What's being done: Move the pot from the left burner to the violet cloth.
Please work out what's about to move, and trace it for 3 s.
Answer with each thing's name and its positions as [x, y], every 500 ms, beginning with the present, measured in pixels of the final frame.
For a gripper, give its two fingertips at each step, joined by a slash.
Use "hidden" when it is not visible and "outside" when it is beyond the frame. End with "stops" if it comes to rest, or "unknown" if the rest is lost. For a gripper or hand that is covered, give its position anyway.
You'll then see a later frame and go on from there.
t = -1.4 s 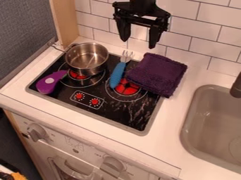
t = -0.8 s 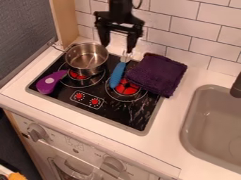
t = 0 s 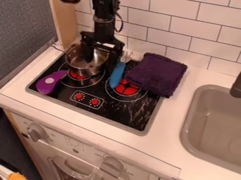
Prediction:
small steel pot: [86, 59] [84, 57] [84, 56] [113, 38] [151, 47] [156, 60] [157, 64]
black robot gripper: [88, 62]/[111, 69] [94, 61]/[107, 67] [98, 61]/[105, 65] [133, 42]/[139, 45] [174, 53]/[180, 56] [175, 66]/[181, 69] [175, 71]/[181, 74]

